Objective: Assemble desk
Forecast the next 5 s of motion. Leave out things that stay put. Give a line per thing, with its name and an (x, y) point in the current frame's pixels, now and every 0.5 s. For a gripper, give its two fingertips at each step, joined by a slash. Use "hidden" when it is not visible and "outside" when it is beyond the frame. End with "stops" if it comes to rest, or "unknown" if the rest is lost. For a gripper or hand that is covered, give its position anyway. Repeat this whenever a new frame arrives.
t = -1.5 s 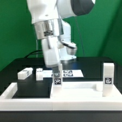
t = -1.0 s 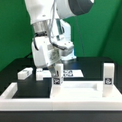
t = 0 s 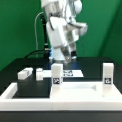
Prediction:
white square tabletop: (82, 93) (82, 93) (82, 93) (82, 93) (82, 93) (82, 93) (82, 93) (82, 93) (82, 93) (76, 91) (74, 90)
white table leg: (57, 80) (57, 80) (57, 80) (57, 80) (57, 80) (57, 80) (57, 80) (57, 80) (57, 80) (54, 79) (59, 79)
white table leg: (108, 80) (108, 80) (108, 80) (108, 80) (108, 80) (108, 80) (108, 80) (108, 80) (107, 80) (102, 77) (100, 73)
robot gripper: (69, 61)/(74, 56) (74, 64)/(77, 59) (79, 67)/(80, 61) (75, 71)/(77, 66) (73, 79)/(74, 74) (75, 86)/(74, 80) (75, 87)/(75, 82) (75, 86)/(75, 83) (75, 85)/(75, 84) (69, 85)/(68, 84) (63, 84)/(61, 83)

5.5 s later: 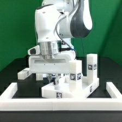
white square tabletop: (71, 87) (72, 87) (71, 86) (72, 87) (74, 89) (73, 89) (79, 91) (82, 93) stops
white table leg: (75, 76) (88, 75) (92, 73) (95, 72) (97, 70) (95, 70) (99, 71) (102, 72) stops
white table leg: (92, 68) (84, 66) (71, 65) (64, 67) (56, 69) (54, 69) (57, 71) (58, 72) stops
robot gripper: (55, 84)/(52, 83) (55, 85)/(51, 85) (57, 86)/(53, 88) (67, 88)/(64, 90) (77, 90)/(77, 92) (77, 90)/(77, 92) (83, 94)/(84, 96) (87, 97)/(88, 99) (87, 97)/(88, 100) (85, 91)/(86, 95) (83, 79)/(79, 80)

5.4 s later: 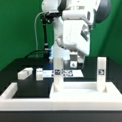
robot gripper: (80, 69)/(74, 68) (71, 61)/(59, 60) (60, 51)/(41, 50) (46, 51)/(25, 52) (42, 57)/(23, 59) (44, 61)/(26, 63) (47, 63)/(29, 66) (47, 66)/(30, 69) (47, 68)/(31, 71) (48, 70)/(32, 73) (47, 72)/(32, 74)

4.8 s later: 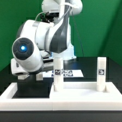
white table leg: (39, 74) (39, 74) (39, 74) (39, 70) (39, 59) (45, 47) (58, 43) (73, 44) (75, 45) (90, 54) (104, 59)
robot gripper: (47, 72)/(32, 74) (46, 73)/(33, 74) (44, 73)/(35, 75) (43, 69)/(36, 70) (43, 58)/(35, 59) (49, 46)/(41, 47) (63, 40)/(53, 41) (78, 38)/(68, 39) (80, 37)/(70, 38) (96, 45)/(83, 47) (110, 51)/(98, 52)

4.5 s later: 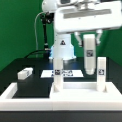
white table leg: (90, 54) (104, 59) (108, 62) (108, 66) (108, 72) (108, 76) (109, 78) (108, 80) (109, 79) (109, 79) (107, 79)
robot gripper: (96, 45)/(83, 47) (110, 51)/(98, 52) (114, 53)/(103, 54) (114, 57)/(102, 58) (115, 64)/(103, 64) (114, 67)/(102, 68) (115, 69)/(103, 70) (116, 71)/(101, 72) (120, 71)/(97, 72) (121, 71)/(96, 72) (114, 71)/(91, 70)

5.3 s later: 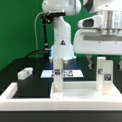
robot gripper: (118, 70)/(94, 69) (121, 72)/(102, 71) (117, 72)/(106, 71) (111, 73)/(102, 71) (108, 74)/(102, 71) (109, 74)/(105, 71) (113, 74)/(105, 70) (118, 73)/(103, 72) (116, 74)/(104, 72) (113, 75)/(107, 72) (114, 76)/(107, 71)

